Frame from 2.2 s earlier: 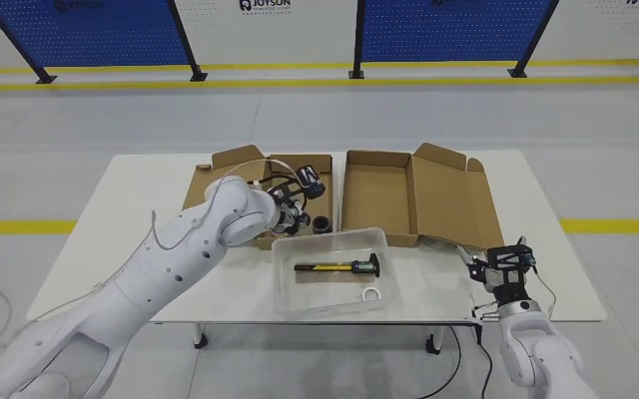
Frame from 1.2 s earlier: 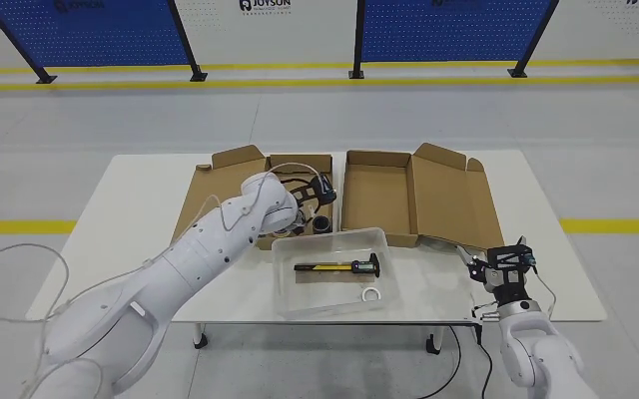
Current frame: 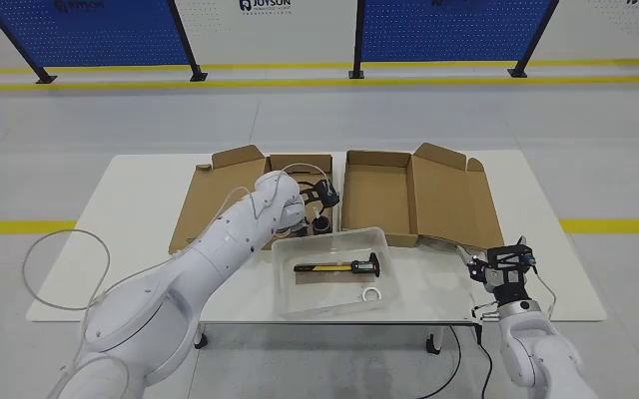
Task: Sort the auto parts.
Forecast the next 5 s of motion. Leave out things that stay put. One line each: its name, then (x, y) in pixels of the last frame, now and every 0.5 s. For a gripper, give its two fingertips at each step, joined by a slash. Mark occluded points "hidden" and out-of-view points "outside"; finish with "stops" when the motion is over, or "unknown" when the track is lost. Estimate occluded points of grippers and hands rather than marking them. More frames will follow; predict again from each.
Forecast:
clear plastic bin: (333, 273) (333, 273) (333, 273) (333, 273) (333, 273) (333, 273) (333, 273) (335, 275) (340, 278) (345, 280) (347, 282)
robot's left gripper: (296, 214)/(304, 233) (297, 210)/(308, 233) (293, 191)/(315, 235) (298, 165)/(329, 209) (228, 170)/(283, 201) (149, 202)/(218, 215) (143, 208)/(212, 220) stops
robot's right gripper: (463, 244)/(530, 239) (463, 244)/(530, 239) (463, 244)/(530, 239) (463, 244)/(530, 239) (463, 244)/(530, 239) (445, 244)/(510, 233) (356, 274)/(408, 253) (351, 276)/(398, 267) (363, 275)/(411, 270) (373, 273)/(423, 272) (347, 272)/(396, 238)

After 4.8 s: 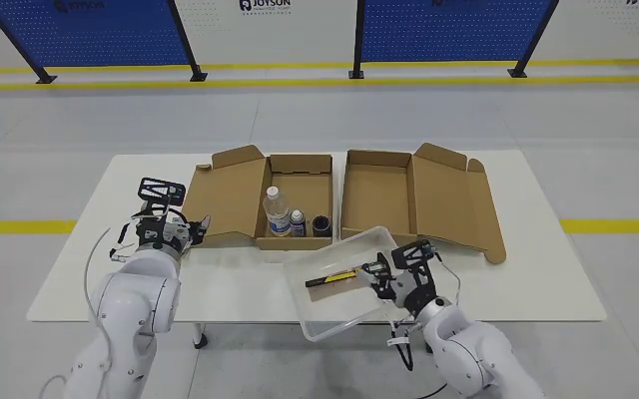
robot's right gripper: (360, 267)/(412, 251) (344, 279)/(387, 237) (342, 275)/(385, 233) (357, 275)/(392, 228) (361, 279)/(389, 230) (360, 281)/(387, 231) (361, 295)/(376, 243) (368, 292)/(375, 258) (371, 285)/(379, 249) (368, 281)/(373, 251) (365, 277)/(368, 259)

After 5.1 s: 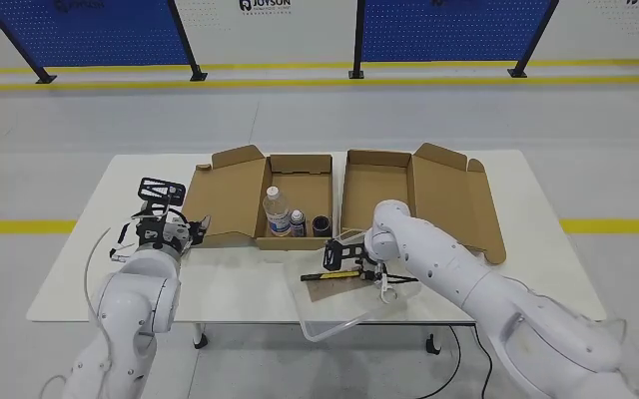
black and yellow digital caliper: (346, 274) (343, 277) (342, 278) (342, 279) (336, 278) (331, 273) (329, 257) (338, 239) (362, 208) (393, 183) (392, 184)
robot's right gripper: (364, 275)/(367, 260) (361, 278)/(363, 264) (362, 286)/(365, 262) (362, 283)/(364, 269) (357, 281)/(359, 267) (354, 276)/(356, 262) (347, 265)/(353, 252) (353, 263)/(360, 251) (365, 238)/(375, 227) (400, 200)/(413, 195) (395, 200)/(408, 198)

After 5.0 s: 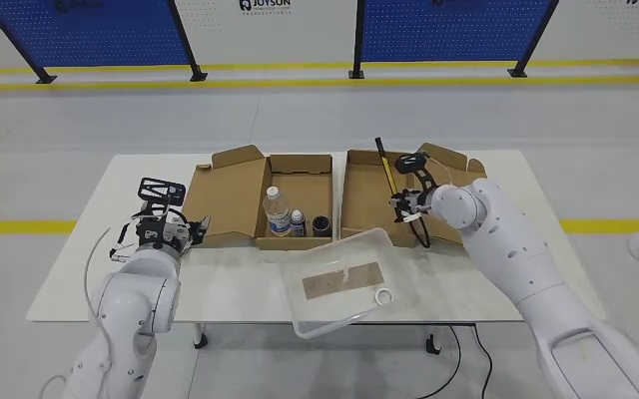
black and yellow digital caliper: (392, 184) (383, 195) (381, 203) (378, 211) stops
white tape roll: (383, 297) (383, 297) (383, 297) (383, 297) hidden hidden hidden hidden hidden hidden (397, 309)
clear plastic bin: (344, 282) (344, 282) (344, 282) (344, 282) (344, 282) (344, 282) (344, 282) (346, 284) (355, 285) stops
robot's right gripper: (395, 200)/(408, 198) (388, 213)/(400, 212) (379, 213)/(416, 207) (366, 208)/(406, 185) (358, 246)/(390, 200) (355, 291)/(365, 235) (364, 303)/(376, 249) (370, 305)/(388, 255) (381, 309)/(406, 263) (380, 314)/(397, 262) (388, 300)/(401, 262)

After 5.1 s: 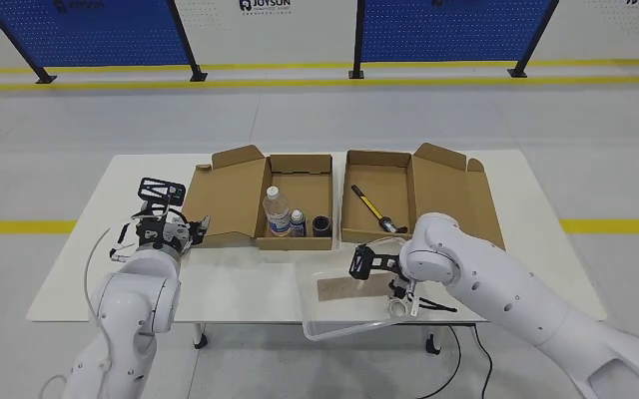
white tape roll: (397, 309) (400, 307) (402, 306) (403, 304) (403, 302) (403, 302) (403, 301) (399, 303) (390, 305) (383, 301) (366, 284)
robot's right gripper: (391, 297)/(401, 267) (399, 306)/(408, 281) (401, 309)/(409, 284) (403, 307)/(412, 283) (399, 306)/(406, 288) (390, 306)/(397, 288) (402, 302)/(408, 287) (400, 303)/(404, 291) (389, 300)/(394, 288) (390, 297)/(391, 295) (370, 273)/(371, 271)

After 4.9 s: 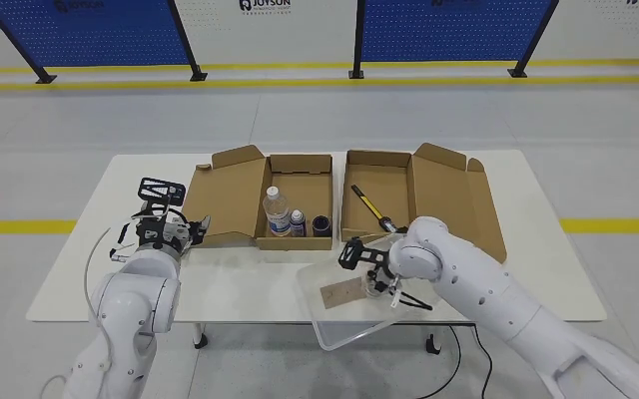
white tape roll: (370, 287) (349, 272) (354, 263) (360, 252) (372, 232) (381, 216) (374, 220) (367, 224) stops
robot's right gripper: (376, 280)/(377, 278) (351, 264)/(352, 263) (347, 268)/(348, 266) (370, 235)/(371, 233) (401, 204)/(403, 203) (389, 210)/(391, 210) (377, 217)/(388, 212) (370, 195)/(388, 188) (378, 190)/(422, 179) (437, 223)/(487, 218) (447, 231)/(497, 226)

